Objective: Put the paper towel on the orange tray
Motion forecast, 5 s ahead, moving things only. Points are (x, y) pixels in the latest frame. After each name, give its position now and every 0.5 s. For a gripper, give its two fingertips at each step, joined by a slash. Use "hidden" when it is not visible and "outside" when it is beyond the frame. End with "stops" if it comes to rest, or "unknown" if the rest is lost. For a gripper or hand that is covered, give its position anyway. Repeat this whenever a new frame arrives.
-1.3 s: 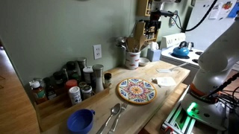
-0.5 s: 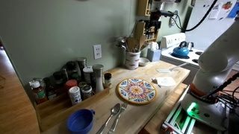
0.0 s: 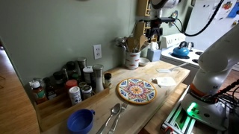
white paper towel: (165, 81) (165, 81) (165, 81) (165, 81) (165, 81) (165, 81) (165, 81) (165, 81) (166, 80) (159, 74) (152, 73)
gripper: (158, 41)/(150, 43) (167, 48)/(157, 53) (168, 49)/(158, 54) (163, 56)/(154, 63) (161, 65)/(152, 73) (162, 72)/(155, 80) (162, 74)/(155, 82) (162, 75)/(156, 80) (161, 77)/(160, 78) (156, 69)/(156, 69) (145, 63)/(145, 64)

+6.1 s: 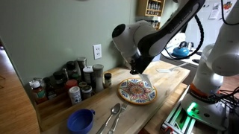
white paper towel: (145, 79) (143, 82) (142, 85) (141, 87) (140, 87) (139, 87) (140, 87) (141, 88) (139, 89) (137, 90) (137, 90)
orange-rimmed patterned tray: (137, 91) (138, 91) (138, 91) (138, 92) (138, 92) (138, 92) (138, 92) (137, 92) (134, 93) (132, 93) (132, 93)
gripper: (141, 72)/(141, 72) (138, 80)/(138, 80) (133, 84)/(133, 84) (132, 86)/(132, 86) (132, 86)/(132, 86) (132, 81)/(128, 87) (136, 76)/(129, 86) (141, 80)/(135, 90) (134, 86)/(127, 94) (136, 85)/(128, 91) (133, 80)/(124, 85)

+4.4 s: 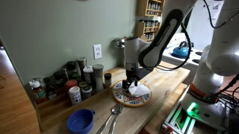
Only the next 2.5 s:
gripper: (135, 86)/(127, 92) (133, 82)/(125, 86) (138, 80)/(129, 85) (146, 69)/(135, 74) (144, 54)/(137, 60) (144, 51)/(141, 56)

